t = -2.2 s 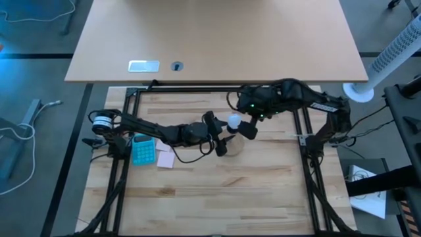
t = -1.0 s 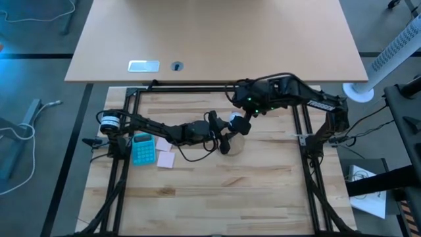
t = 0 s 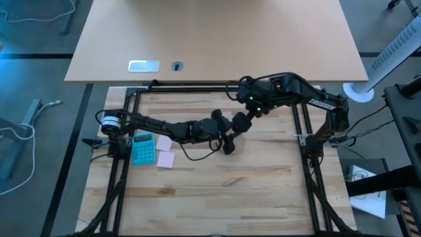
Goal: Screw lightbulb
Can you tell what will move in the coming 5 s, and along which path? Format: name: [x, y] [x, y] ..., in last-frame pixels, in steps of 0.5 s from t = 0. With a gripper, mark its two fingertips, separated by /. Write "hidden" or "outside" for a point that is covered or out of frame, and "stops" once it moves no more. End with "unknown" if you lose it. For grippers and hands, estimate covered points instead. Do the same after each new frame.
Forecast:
robot's right gripper: [234, 122]/[245, 110] [240, 124]/[251, 111] [241, 126]/[251, 113] [241, 126]/[251, 114] [241, 126]/[251, 114] [245, 131]/[246, 114] [250, 129]/[242, 113] [248, 130]/[244, 112] [248, 129]/[239, 113] [248, 132]/[242, 115] [240, 129]/[251, 119]

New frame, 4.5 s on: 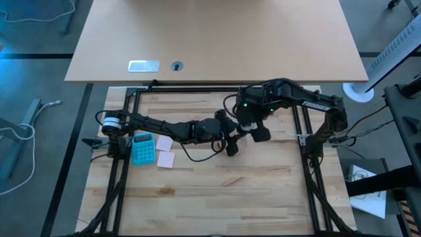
robot's right gripper: [248, 133]/[243, 116] [240, 129]/[251, 119] [241, 128]/[249, 120] [248, 131]/[243, 119] [249, 131]/[242, 116] [241, 124]/[253, 117] [238, 121]/[252, 117] [239, 122]/[248, 117] [249, 132]/[243, 120] [247, 136]/[245, 120] [239, 129]/[253, 124]

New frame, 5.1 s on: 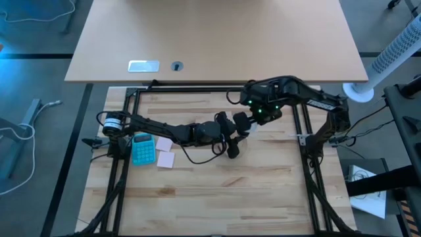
robot's right gripper: [239, 129]/[254, 124] [241, 128]/[255, 124] [243, 128]/[252, 125] [250, 133]/[246, 121] [252, 132]/[244, 120] [251, 133]/[247, 116] [244, 128]/[256, 122] [239, 125]/[253, 125] [241, 127]/[251, 124] [249, 131]/[244, 119] [249, 134]/[254, 120]

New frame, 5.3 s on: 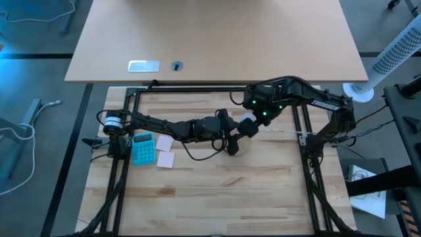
robot's right gripper: [243, 134]/[254, 125] [239, 124]/[253, 120] [238, 122]/[251, 118] [241, 126]/[248, 119] [245, 128]/[238, 117] [240, 123]/[244, 111] [241, 120]/[252, 114] [238, 120]/[249, 115] stops

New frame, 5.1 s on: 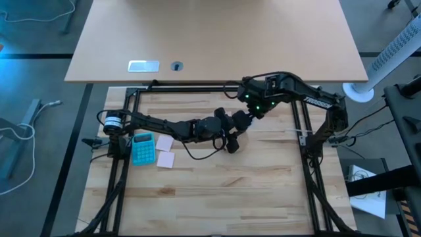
robot's left gripper: [242, 123]/[245, 130] [243, 126]/[246, 132] [243, 126]/[246, 133] [243, 125]/[246, 132] [243, 122]/[246, 129] [241, 118]/[244, 124] [242, 117]/[245, 124] [242, 118]/[245, 124] [243, 123]/[246, 129] [248, 130]/[249, 137] [248, 126]/[248, 134]
robot's right gripper: [239, 123]/[248, 117] [248, 129]/[241, 118] [248, 128]/[240, 118] [245, 129]/[242, 115] [246, 134]/[245, 119] [240, 124]/[252, 117] [235, 119]/[248, 113] [236, 119]/[247, 115] [241, 126]/[244, 115] [253, 131]/[243, 122] [251, 130]/[242, 121]

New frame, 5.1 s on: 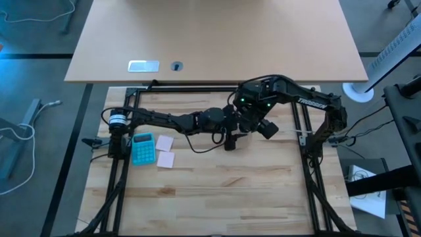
round wooden lamp base with socket: [238, 135] [238, 135] [238, 134] [238, 134] [238, 134] [238, 134] [237, 133] [235, 129] [234, 127] [233, 132] [241, 132]
robot's left gripper: [248, 125]/[248, 135] [248, 127]/[246, 139] [244, 121]/[240, 132] [251, 124]/[243, 134] [252, 128]/[242, 137] [253, 130]/[244, 136] [251, 129]/[246, 133] [252, 118]/[249, 123] [251, 121]/[248, 126] [250, 127]/[246, 131] [257, 125]/[253, 131]
robot's right gripper: [250, 130]/[241, 121] [250, 130]/[241, 121] [251, 131]/[242, 121] [250, 133]/[242, 123] [250, 134]/[242, 124] [250, 134]/[242, 125] [251, 132]/[243, 122] [252, 123]/[248, 112] [255, 123]/[247, 112] [252, 126]/[243, 116] [255, 127]/[247, 117]

